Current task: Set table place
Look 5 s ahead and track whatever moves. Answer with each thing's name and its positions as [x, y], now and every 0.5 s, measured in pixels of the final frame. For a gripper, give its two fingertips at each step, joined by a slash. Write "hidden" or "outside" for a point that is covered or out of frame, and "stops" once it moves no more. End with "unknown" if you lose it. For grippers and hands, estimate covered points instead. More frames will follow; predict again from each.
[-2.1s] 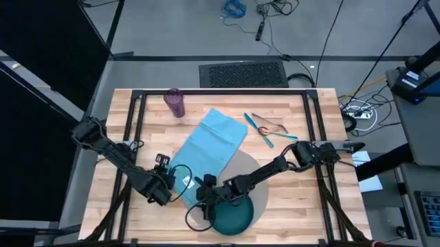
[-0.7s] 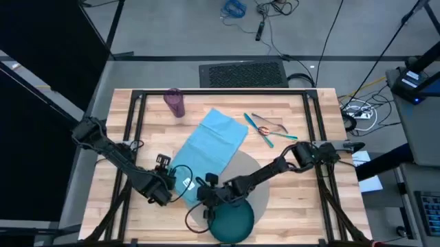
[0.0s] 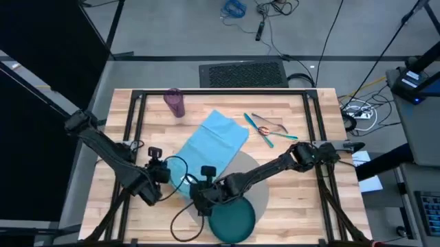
light blue cloth napkin: [209, 155] [209, 152] [214, 147] [219, 142] [223, 140] stops
left gripper: [169, 168]/[167, 167] [168, 159]/[166, 157] [180, 151]/[179, 149] [193, 143]/[192, 140] [202, 133]/[202, 130] [207, 129]/[207, 126] [208, 130]/[207, 127] [208, 130]/[207, 127] [207, 130]/[206, 127] [206, 131]/[205, 124] [203, 138]/[203, 129]
right gripper: [195, 199]/[195, 196] [195, 191]/[196, 188] [206, 174]/[207, 171] [217, 157]/[218, 154] [238, 142]/[240, 139] [245, 136]/[247, 134] [245, 137]/[246, 134] [245, 137]/[246, 134] [245, 137]/[246, 134] [244, 138]/[247, 132] [239, 142]/[243, 134]

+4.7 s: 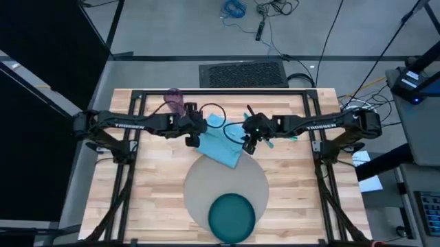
left gripper: [206, 131]/[205, 123] [202, 142]/[201, 133] [204, 148]/[203, 140] [205, 147]/[204, 143] stops
right gripper: [243, 139]/[247, 131] [237, 145]/[240, 137] [235, 146]/[238, 138] [233, 147]/[236, 140] [233, 147]/[235, 142] [233, 147]/[235, 144] [234, 145]/[235, 142] [235, 143]/[236, 141] [234, 145]/[237, 139] [234, 145]/[237, 140] [237, 139]/[239, 137]

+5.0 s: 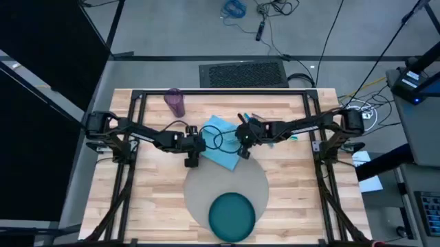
left gripper: [204, 148]/[203, 145] [204, 149]/[203, 146] [203, 150]/[203, 148] [203, 151]/[203, 148] [197, 150]/[197, 146] [195, 156]/[197, 148] [195, 158]/[197, 149] [196, 158]/[198, 151] [197, 158]/[198, 154] [197, 157]/[198, 155] [199, 153]/[199, 151]
right gripper: [237, 139]/[239, 137] [240, 135]/[241, 132] [243, 130]/[244, 128] [240, 128]/[241, 126] [231, 148]/[233, 143] [226, 159]/[230, 151] [225, 166]/[229, 158] [225, 168]/[229, 162] [225, 167]/[228, 164] [226, 167]/[228, 165] [229, 162]/[231, 160]

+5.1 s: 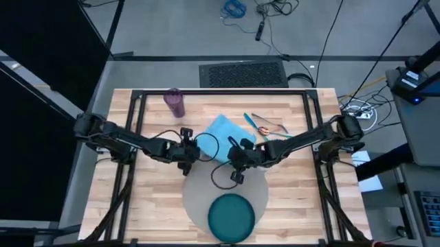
light blue cloth napkin: [224, 141] [215, 146] [205, 147] [206, 152] [212, 145] [216, 139] [218, 134] [220, 133] [218, 153] [226, 169] [232, 170]
left gripper: [199, 152]/[199, 150] [193, 136]/[192, 133] [187, 138]/[185, 136] [184, 144]/[183, 142] [191, 134]/[190, 132] [197, 126]/[196, 123] [201, 121]/[200, 118] [205, 120]/[205, 118] [200, 145]/[199, 142] [195, 156]/[195, 154] [198, 162]/[198, 158]
right gripper: [230, 162]/[231, 160] [227, 155]/[228, 153] [222, 157]/[223, 155] [223, 153]/[224, 151] [231, 134]/[232, 132] [236, 124]/[237, 121] [237, 120]/[238, 117] [238, 120]/[239, 117] [239, 147]/[240, 144] [239, 156]/[240, 153] [239, 150]/[241, 147]

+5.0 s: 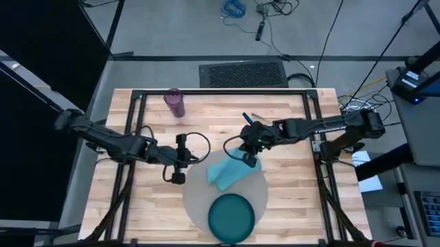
light blue cloth napkin: [232, 169] [232, 169] [232, 169] [232, 169] [232, 170] [228, 169] [225, 163] [221, 158] [222, 159] [223, 163] [223, 165]
left gripper: [199, 163]/[199, 158] [204, 175]/[206, 168] [211, 180]/[213, 170] [214, 182]/[216, 174] [213, 176]/[213, 173] [207, 167]/[207, 164] [202, 158]/[202, 156] [198, 150]/[197, 147] [198, 156]/[198, 153] [201, 165]/[201, 162] [203, 170]/[204, 166]
right gripper: [239, 149]/[241, 146] [239, 149]/[241, 146] [239, 149]/[241, 146] [239, 149]/[241, 146] [239, 149]/[240, 146] [238, 148]/[240, 146] [237, 142]/[239, 139] [236, 135]/[237, 132] [238, 139]/[239, 137] [240, 146]/[241, 143] [241, 150]/[243, 146]

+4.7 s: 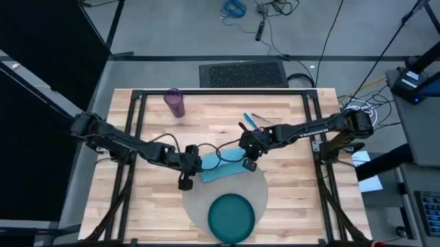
light blue cloth napkin: [223, 164] [223, 165] [222, 166] [222, 167] [222, 167] [222, 167] [218, 170] [208, 175] [197, 181] [183, 192] [179, 197]
left gripper: [201, 169]/[202, 166] [204, 170]/[205, 166] [207, 171]/[209, 165] [209, 172]/[211, 165] [208, 171]/[210, 164] [207, 170]/[209, 165] [204, 173]/[205, 169] [195, 179]/[197, 176] [187, 185]/[189, 182] [177, 195]/[179, 192] [180, 197]/[183, 193]
right gripper: [241, 149]/[242, 146] [241, 151]/[243, 146] [241, 152]/[244, 147] [242, 155]/[245, 148] [243, 161]/[246, 155] [245, 164]/[248, 160] stops

